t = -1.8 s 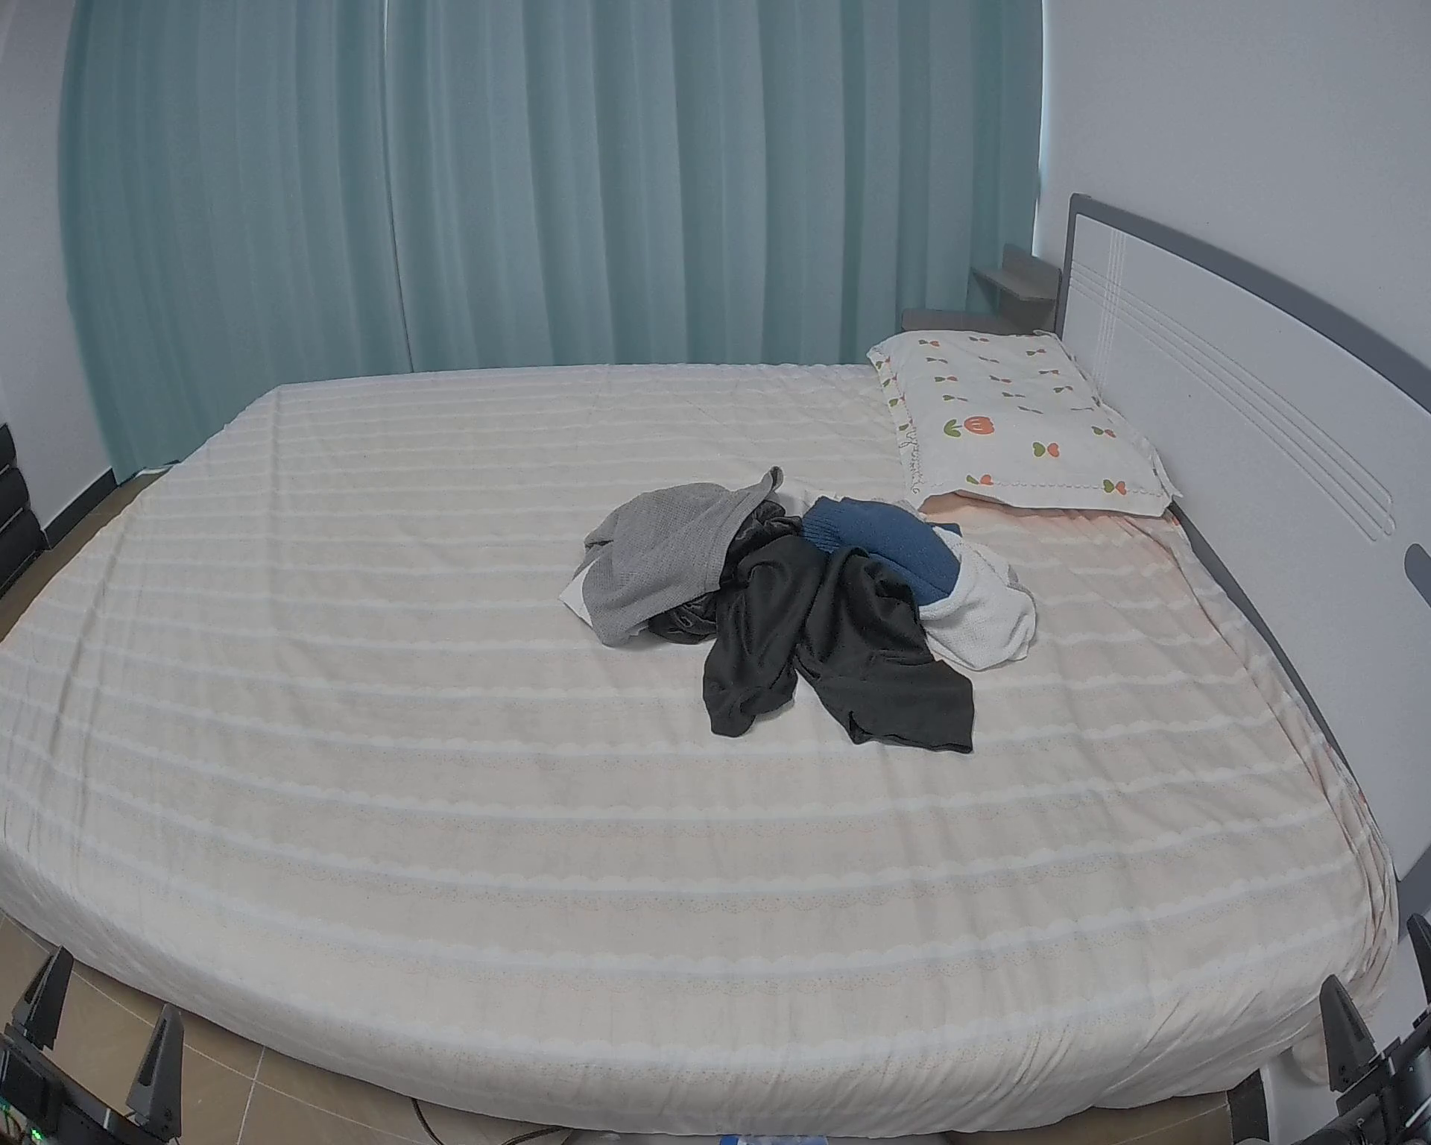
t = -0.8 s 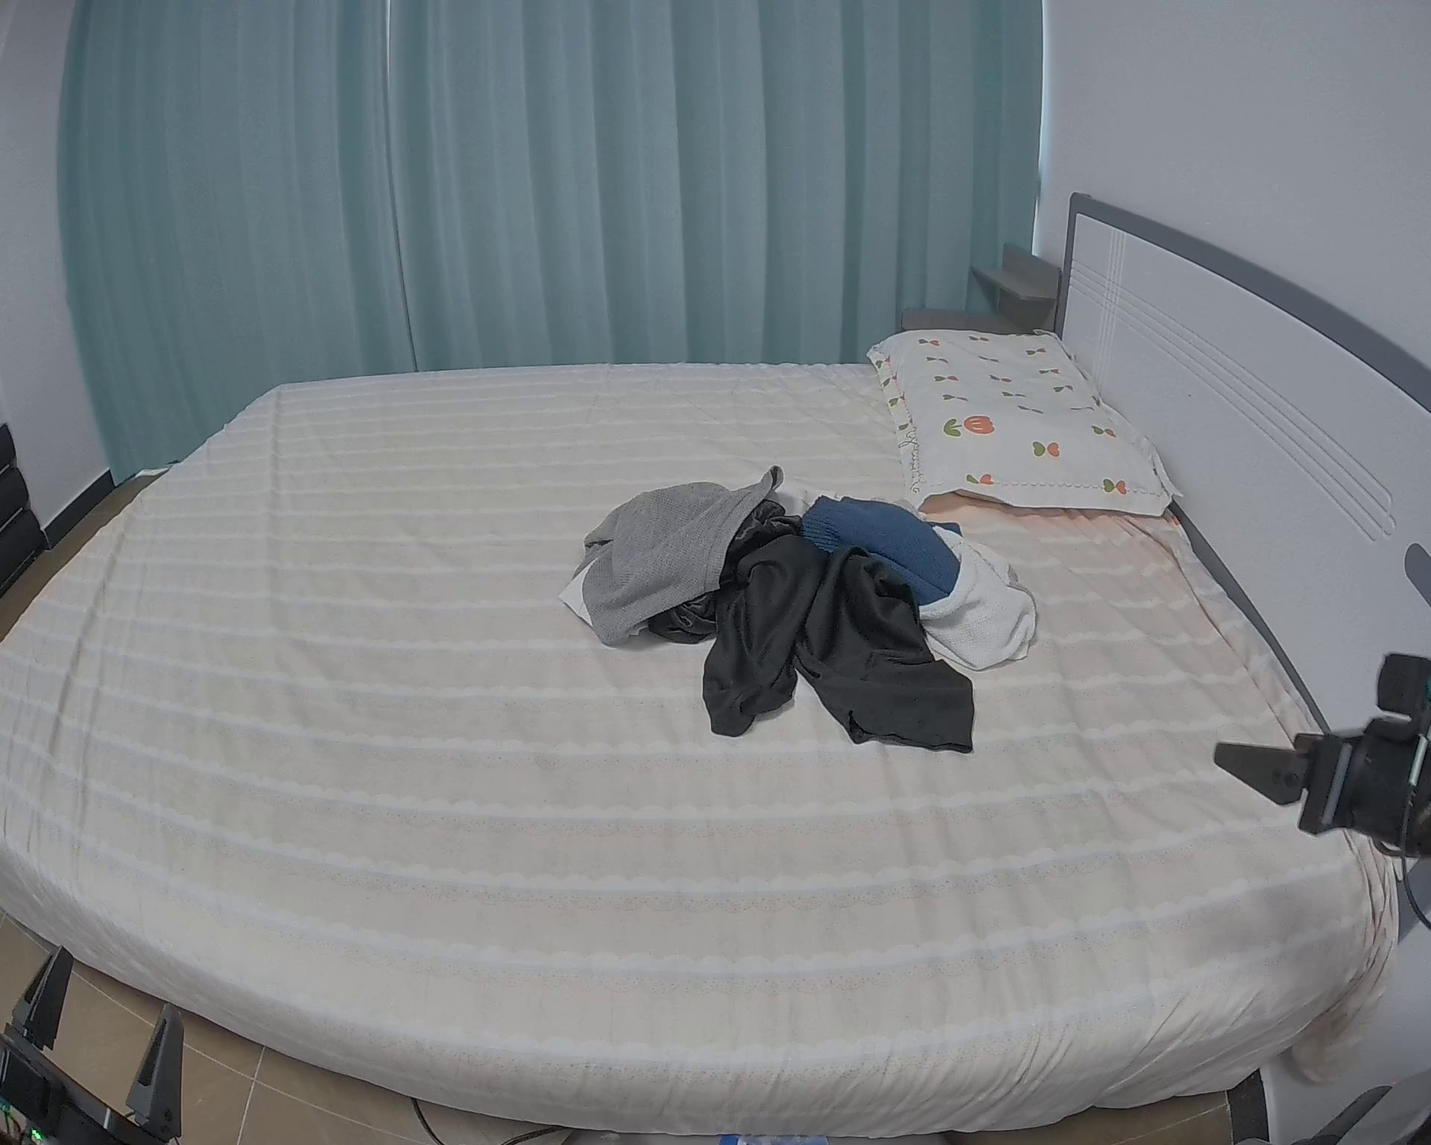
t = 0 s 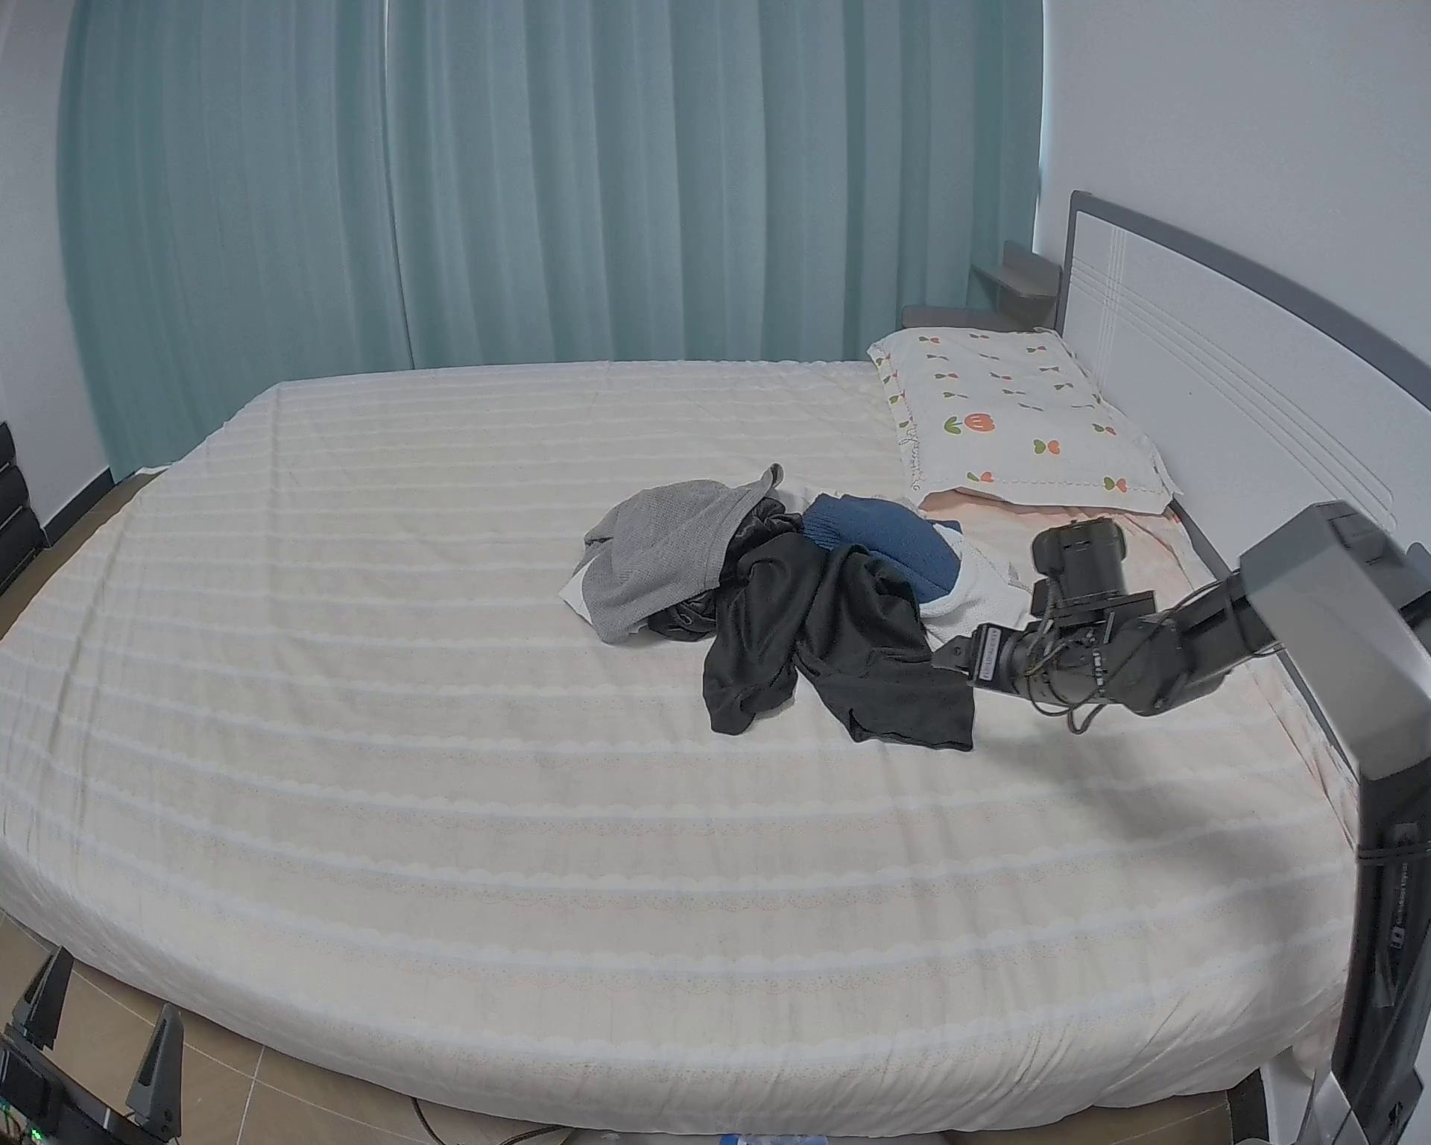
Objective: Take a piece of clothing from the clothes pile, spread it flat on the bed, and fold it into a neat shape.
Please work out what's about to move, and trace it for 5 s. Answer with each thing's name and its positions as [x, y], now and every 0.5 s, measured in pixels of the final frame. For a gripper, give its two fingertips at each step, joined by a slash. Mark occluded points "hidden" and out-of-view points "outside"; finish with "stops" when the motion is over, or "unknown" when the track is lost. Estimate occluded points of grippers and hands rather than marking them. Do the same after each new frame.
black T-shirt: [832, 640] [832, 640] [832, 640] [830, 637] [832, 660] [854, 651] [921, 628] [916, 632] [911, 637] [902, 630] [899, 621]
robot's left gripper: [70, 953]/[172, 1009] [70, 953]/[172, 1009] [70, 953]/[172, 1010] [70, 953]/[172, 1009] [70, 953]/[172, 1009] [70, 953]/[172, 1010] [66, 946]/[165, 1004] [104, 876]/[198, 944] [305, 853]/[409, 912] [501, 822]/[618, 848] [624, 811]/[739, 831]
robot's right gripper: [930, 655]/[1015, 676] [897, 704]/[977, 725] [885, 697]/[942, 711] [922, 705]/[927, 707] [929, 727]/[933, 731] [988, 569]/[992, 574] [1066, 412]/[1068, 419] [1046, 406]/[1047, 413] [1019, 422]/[1021, 429] [1006, 386]/[1008, 394] [990, 356]/[992, 365]

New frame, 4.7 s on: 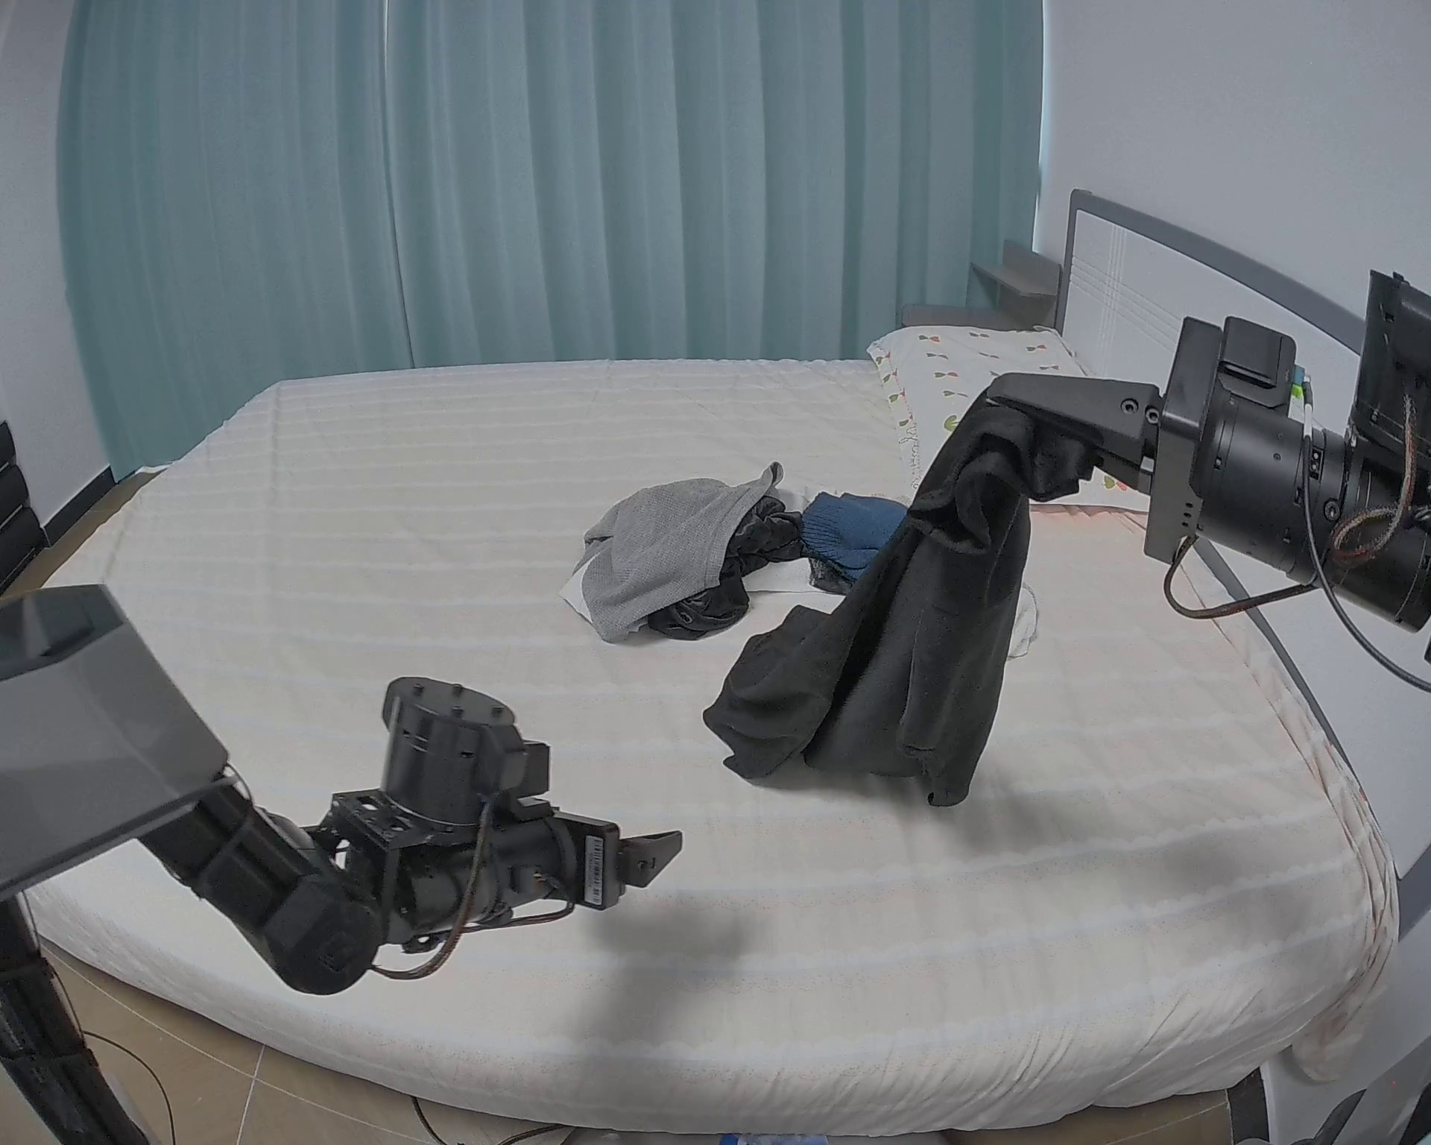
black T-shirt: [899, 624] [899, 618] [902, 616] [915, 617] [928, 653] [880, 717] [821, 678] [783, 770] [774, 823] [770, 819] [764, 802]
robot's left gripper: [568, 814]/[685, 837] [649, 804]/[764, 820] [677, 802]/[789, 803] [692, 793]/[795, 788] [712, 811]/[720, 810] [626, 722]/[634, 718] [521, 561]/[529, 555] [558, 672]/[564, 665] [582, 786]/[588, 779] [576, 779]/[581, 771] [565, 745]/[570, 737]
robot's right gripper: [1004, 366]/[1005, 374] [982, 343]/[984, 352] [977, 309]/[978, 319] [990, 287]/[991, 297] [1022, 335]/[1024, 344] [997, 459]/[999, 466] [1017, 316]/[1020, 322] [981, 567]/[985, 571] [942, 676]/[946, 679] stops

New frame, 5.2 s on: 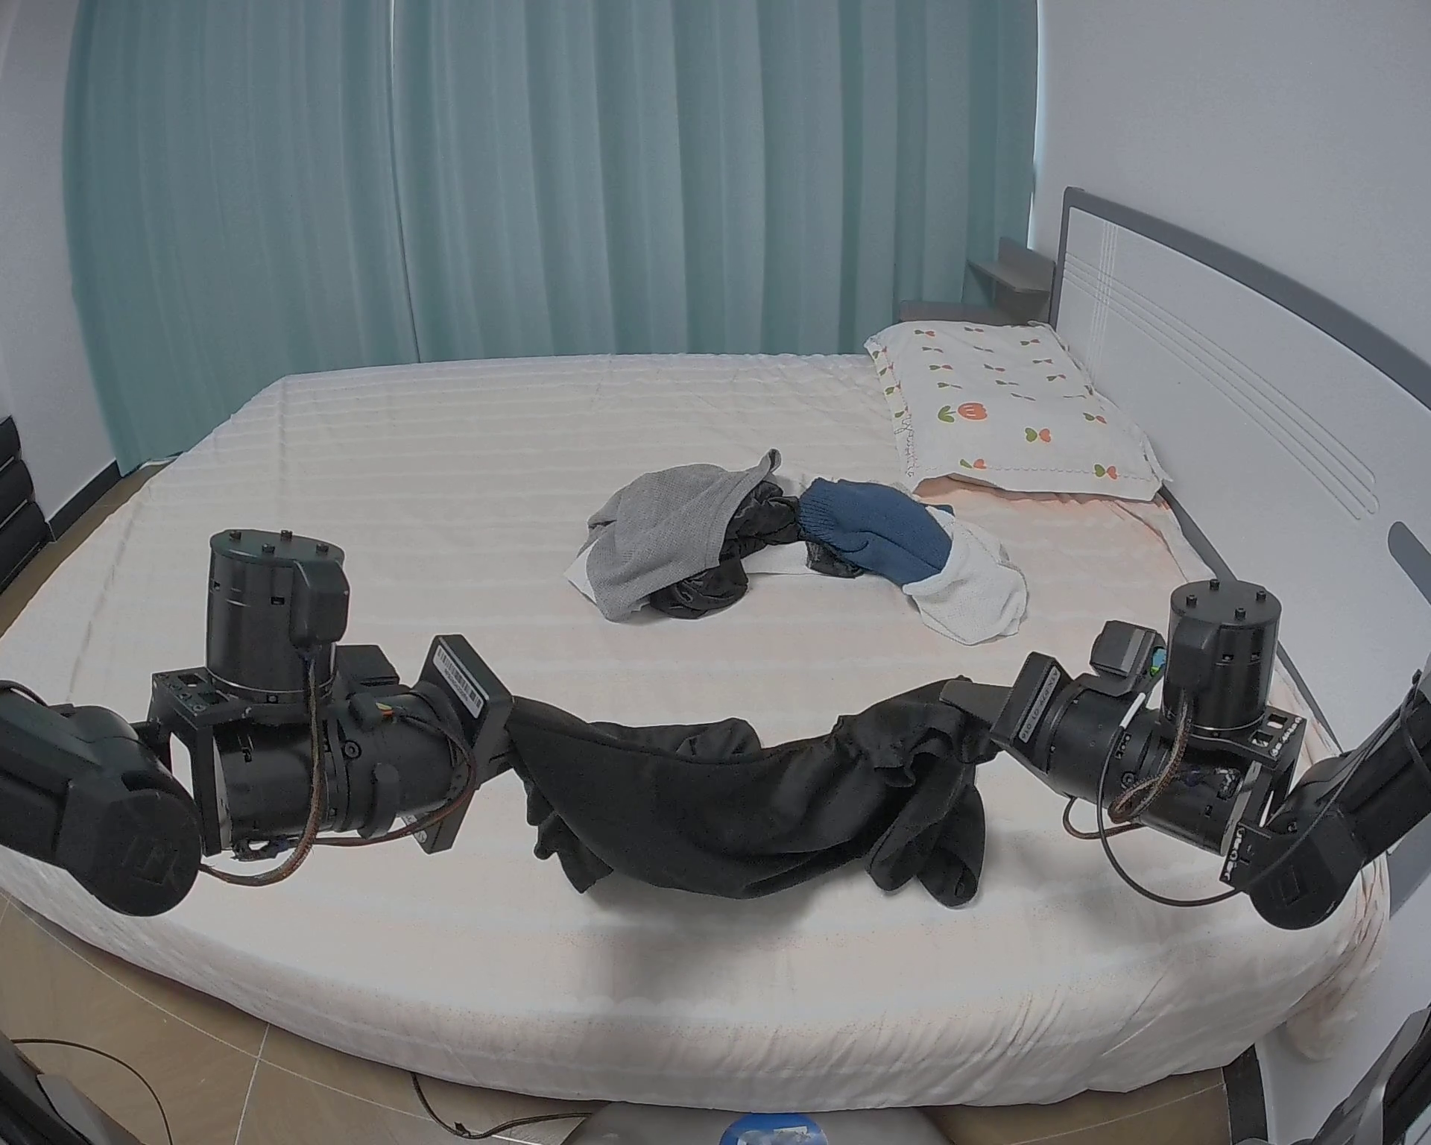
black T-shirt: [762, 798] [765, 783] [801, 774] [828, 779] [837, 782] [840, 784] [843, 789] [845, 800] [823, 788] [796, 733] [781, 575]
robot's left gripper: [558, 727]/[562, 719] [546, 709]/[550, 700] [532, 690]/[535, 681] [522, 681]/[526, 672] [519, 678]/[522, 669] [518, 678]/[522, 669] [522, 682]/[525, 673] [528, 707]/[532, 699] [498, 737]/[502, 729] [421, 659]/[425, 649] [374, 367]/[379, 354]
robot's right gripper: [954, 676]/[958, 679] [965, 650]/[969, 654] [983, 625]/[987, 629] [986, 625]/[989, 629] [987, 623]/[990, 627] [988, 622]/[992, 626] [989, 623]/[993, 627] [998, 634]/[1002, 639] [1064, 625]/[1067, 630] [1217, 457]/[1219, 464] [1269, 120]/[1271, 129]

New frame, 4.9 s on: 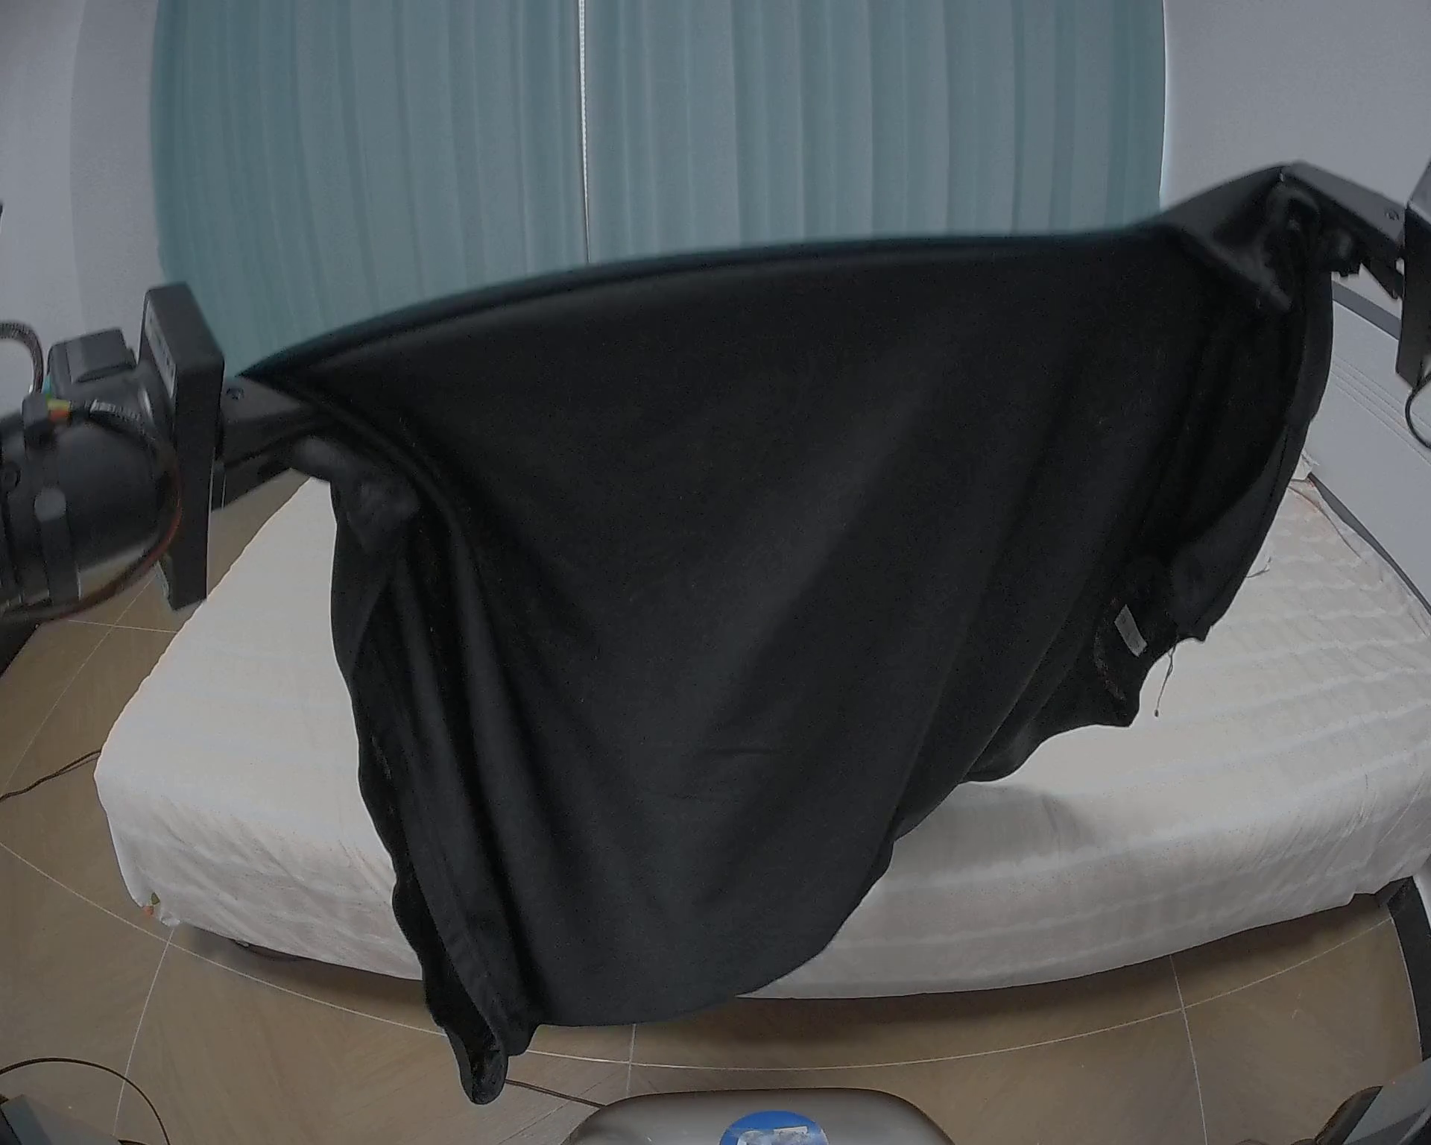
black T-shirt: [778, 570] [794, 595] [769, 700] [760, 789] [756, 832] stops
robot's left gripper: [361, 389]/[365, 376] [445, 443]/[450, 434] [512, 524]/[517, 517] [542, 597]/[546, 591] [524, 695]/[580, 622] [478, 686]/[532, 614] [499, 691]/[553, 624] [544, 664]/[548, 660] [486, 687]/[543, 619] [507, 705]/[567, 642] [530, 674]/[533, 670]
robot's right gripper: [1295, 135]/[1296, 144] [1127, 202]/[1131, 209] [1026, 346]/[1029, 351] [972, 481]/[976, 484] [927, 562]/[986, 612] [982, 616]/[1040, 675] [1012, 631]/[1055, 705] [1023, 652]/[1062, 727] [1021, 670]/[1059, 745] [1017, 678]/[1055, 752] [1018, 681]/[1056, 755]

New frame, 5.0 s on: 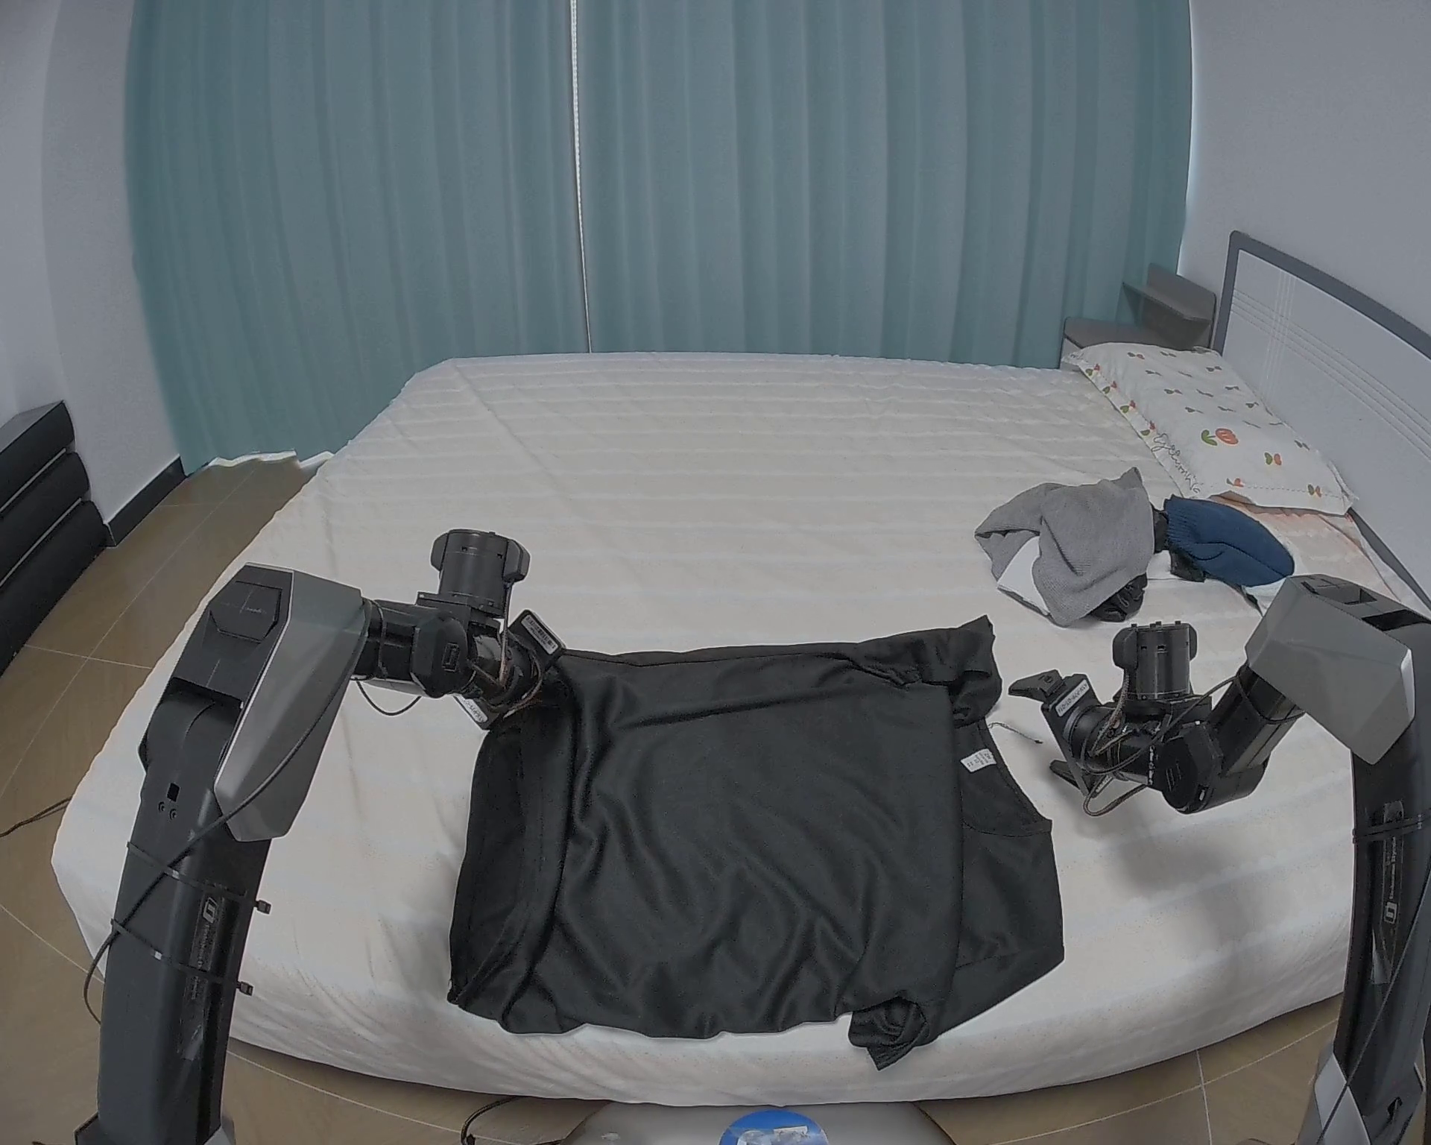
black T-shirt: [756, 836] [742, 821] [742, 827] [742, 827] [742, 827] [744, 810] [745, 787] [747, 769] stops
robot's left gripper: [530, 674]/[533, 670] [456, 592]/[458, 588] [439, 632]/[475, 588] [416, 664]/[466, 593] [409, 769]/[466, 689] [415, 864]/[469, 774] [423, 906]/[479, 827] [440, 909]/[506, 842] [461, 886]/[486, 861] [426, 869]/[430, 864] [402, 841]/[405, 836]
robot's right gripper: [1018, 681]/[1056, 755] [1016, 688]/[1054, 762] [1016, 696]/[1056, 769] [1007, 717]/[1055, 783] [998, 723]/[1053, 785] [994, 758]/[1050, 824] [991, 778]/[1047, 846] [990, 762]/[1044, 830] [990, 770]/[1044, 837] [984, 807]/[1043, 868] [980, 815]/[1036, 868]

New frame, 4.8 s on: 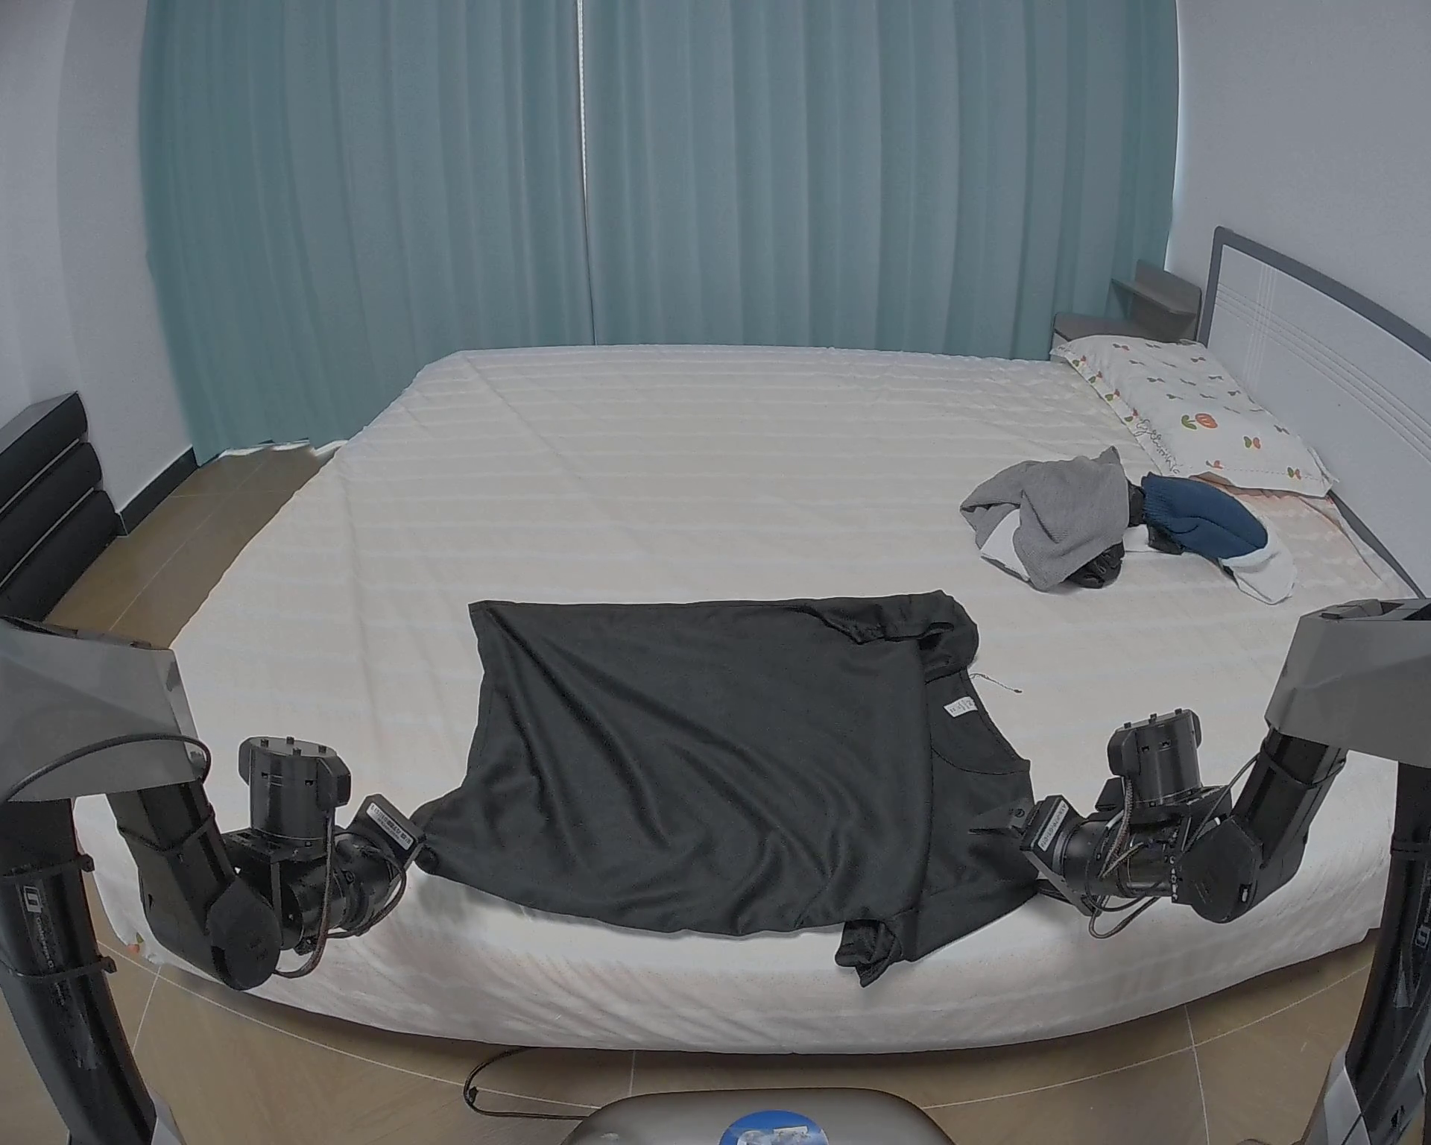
black T-shirt: [740, 767] [738, 765] [734, 756] [728, 736] [726, 730] [724, 729] [725, 730] [728, 737] [733, 757] [739, 784] [738, 791]
robot's left gripper: [410, 845]/[413, 841] [401, 840]/[404, 836] [401, 807]/[404, 801] [385, 788]/[388, 783] [380, 793]/[382, 788] [381, 801]/[383, 796] [382, 803]/[384, 798] [379, 818]/[382, 813] [368, 857]/[371, 852] [386, 912]/[391, 909] [356, 936]/[427, 894]
robot's right gripper: [978, 814]/[1037, 873] [1009, 836]/[1013, 839] [1004, 757]/[1007, 760] [980, 679]/[983, 682] [932, 664]/[992, 719] [944, 762]/[1013, 805] [885, 782]/[955, 821] [956, 823]/[960, 825] [1018, 881]/[1022, 883] [1043, 959]/[1048, 960] [989, 941]/[1074, 963]

